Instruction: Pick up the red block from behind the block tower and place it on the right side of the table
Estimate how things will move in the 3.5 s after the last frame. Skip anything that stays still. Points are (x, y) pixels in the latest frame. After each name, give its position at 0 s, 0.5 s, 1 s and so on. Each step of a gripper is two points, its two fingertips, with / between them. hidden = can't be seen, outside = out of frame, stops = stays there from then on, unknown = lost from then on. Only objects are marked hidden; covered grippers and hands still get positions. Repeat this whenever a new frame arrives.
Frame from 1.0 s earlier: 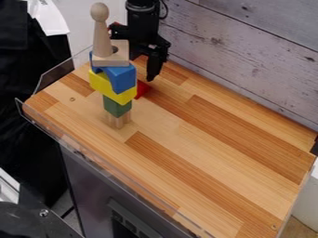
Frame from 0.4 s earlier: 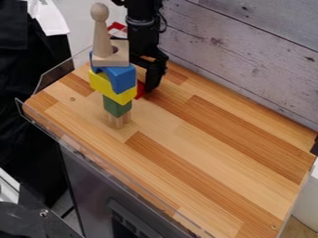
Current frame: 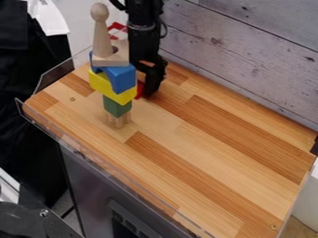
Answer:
red block: (139, 88) (136, 91) (135, 91) (160, 107) (191, 140) (208, 171) stops
black robot gripper: (147, 96)/(117, 79) (144, 98)/(123, 85) (146, 96)/(130, 87) (175, 112)/(157, 101) (208, 146)/(188, 132) (225, 178)/(204, 161) (225, 179)/(201, 160) (224, 177)/(190, 155)

